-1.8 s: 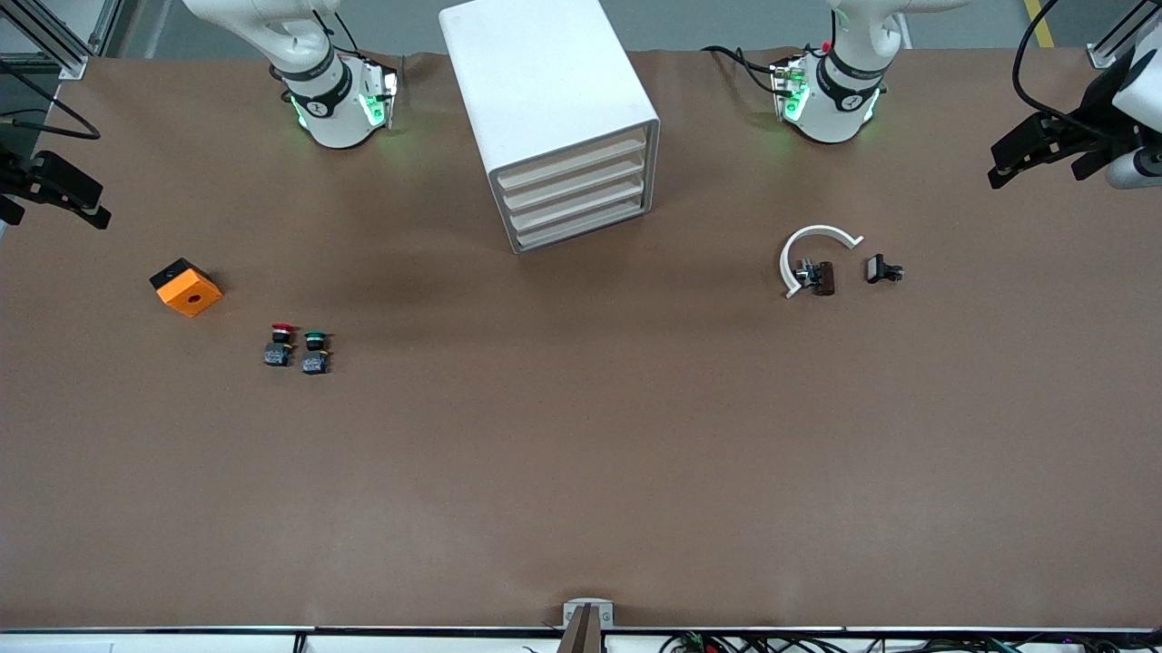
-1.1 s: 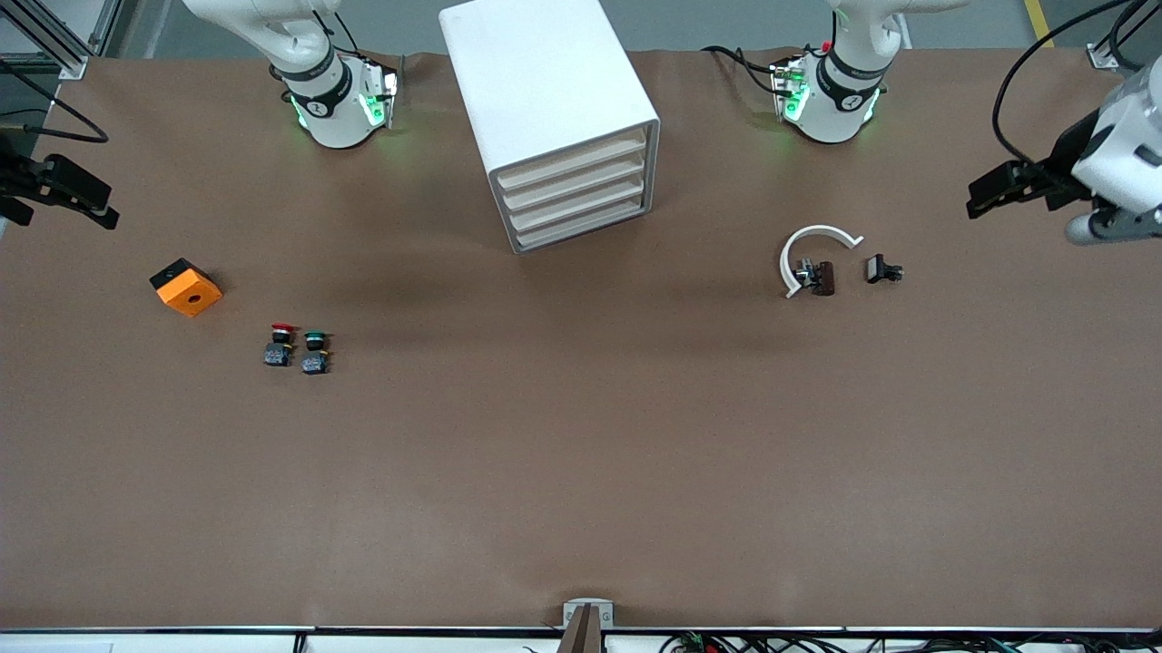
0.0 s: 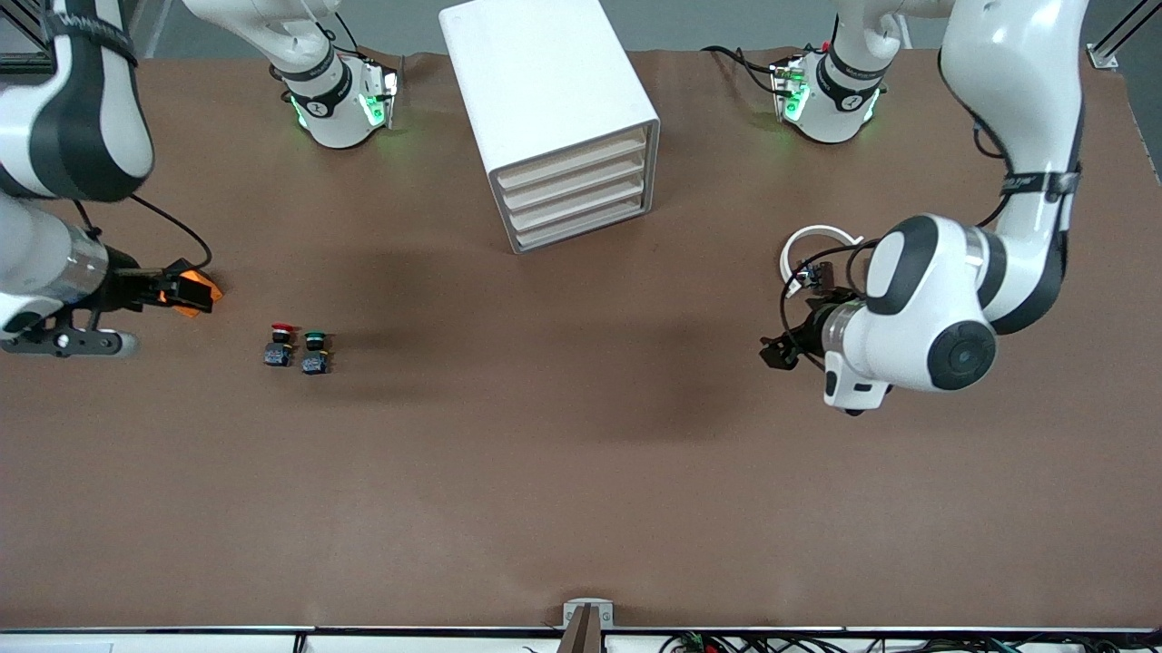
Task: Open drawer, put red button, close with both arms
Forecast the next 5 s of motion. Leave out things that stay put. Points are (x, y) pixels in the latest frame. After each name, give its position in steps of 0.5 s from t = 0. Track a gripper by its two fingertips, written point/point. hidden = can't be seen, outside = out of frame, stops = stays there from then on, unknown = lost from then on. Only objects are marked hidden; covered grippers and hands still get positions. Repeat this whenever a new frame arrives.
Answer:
red push button: (280, 345) (280, 345) (280, 345) (280, 345) (280, 345) (280, 345) (274, 340) (263, 329) (282, 305) (331, 272) (420, 243)
white cabinet drawer: (554, 118) (554, 118) (554, 118) (554, 118) (554, 118) (554, 118) (554, 118) (554, 118) (556, 125) (568, 156) (580, 184)
robot's left gripper: (764, 343)/(804, 306) (685, 354)/(708, 308) (643, 346)/(651, 298) (604, 296)/(597, 252) (591, 246)/(586, 207) (581, 219)/(576, 188) (580, 202)/(576, 182) (577, 186)/(574, 173) (580, 188)/(579, 183) (592, 213)/(591, 209) (607, 243)/(606, 238)
robot's right gripper: (145, 307)/(209, 308) (189, 342)/(244, 344) (235, 353)/(283, 354) (241, 354)/(288, 355) (249, 354)/(290, 355) (264, 356)/(284, 357) (263, 357)/(284, 358) (252, 342)/(274, 342) (264, 319)/(288, 321) (305, 281)/(330, 288) (417, 235)/(440, 250)

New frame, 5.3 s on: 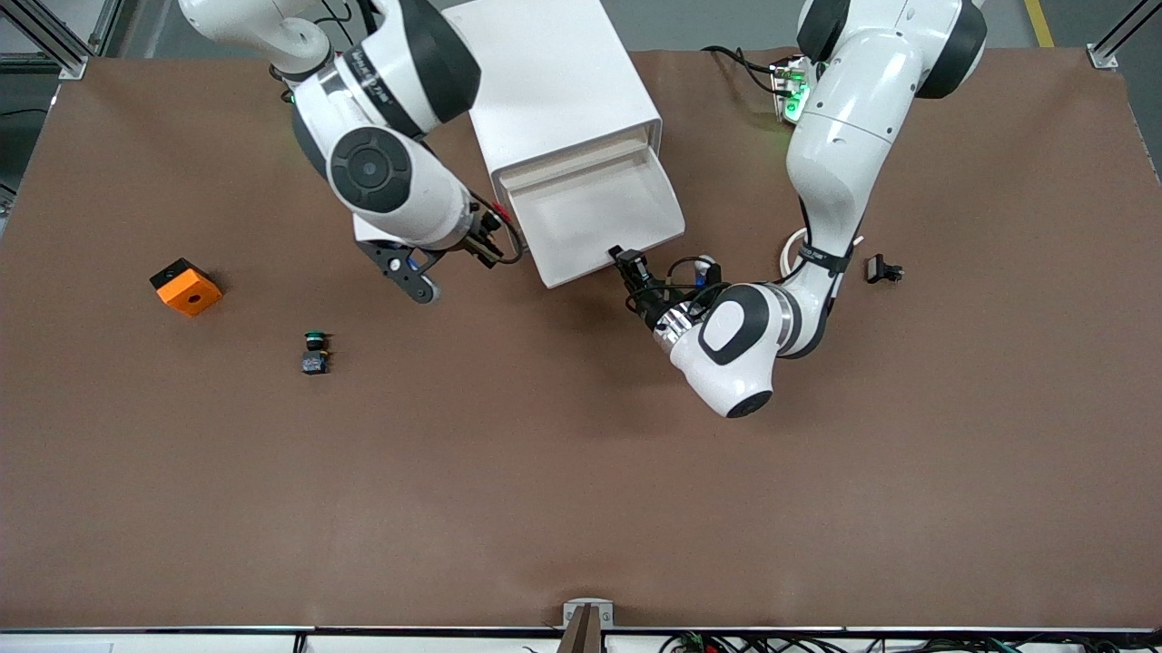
red push button: (485, 227) (554, 222) (587, 223) (592, 232) (592, 234) (592, 234) (592, 234) (591, 233) (582, 211) (568, 177) (565, 173)
white cabinet drawer: (586, 196) (585, 200) (585, 200) (585, 200) (585, 200) (585, 200) (585, 200) (584, 198) (574, 174) (557, 128) (554, 120)
robot's left gripper: (613, 254)/(612, 249) (649, 300)/(640, 270) (711, 351)/(710, 301) (738, 356)/(762, 307) (717, 354)/(761, 322) (700, 316)/(747, 295) (670, 302)/(717, 287) (640, 278)/(687, 268) (614, 247)/(660, 240) (585, 209)/(631, 203) (578, 199)/(624, 192)
robot's right gripper: (469, 228)/(488, 246) (540, 225)/(555, 244) (572, 222)/(587, 240) (575, 229)/(589, 247) (578, 227)/(592, 244) (569, 215)/(601, 254) (550, 201)/(583, 244) (462, 176)/(503, 220) (306, 197)/(361, 222) (200, 220)/(262, 230) (108, 244)/(175, 247)

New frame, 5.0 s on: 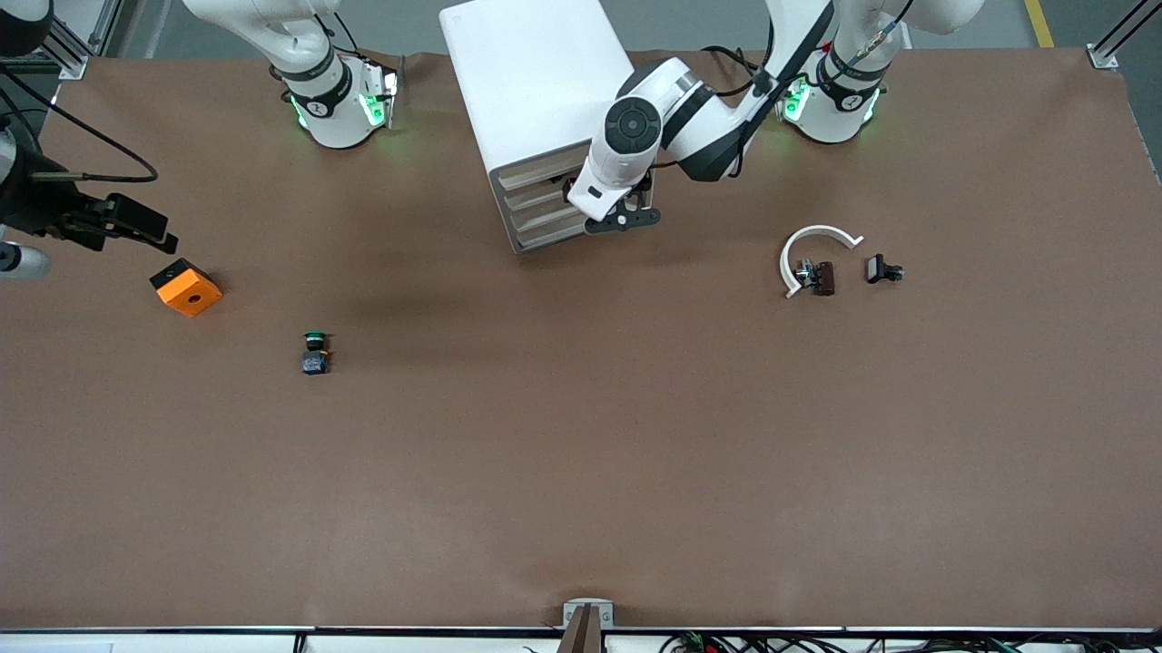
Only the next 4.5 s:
robot's left gripper: (578, 199)/(624, 192) (592, 229)/(637, 218) (642, 287)/(684, 266) (751, 339)/(792, 309) (858, 339)/(905, 310) (946, 297)/(1005, 274) (992, 225)/(1063, 211) (988, 191)/(1064, 185) stops
robot's right gripper: (105, 245)/(172, 247) (64, 244)/(135, 246) (33, 237)/(111, 240) stops

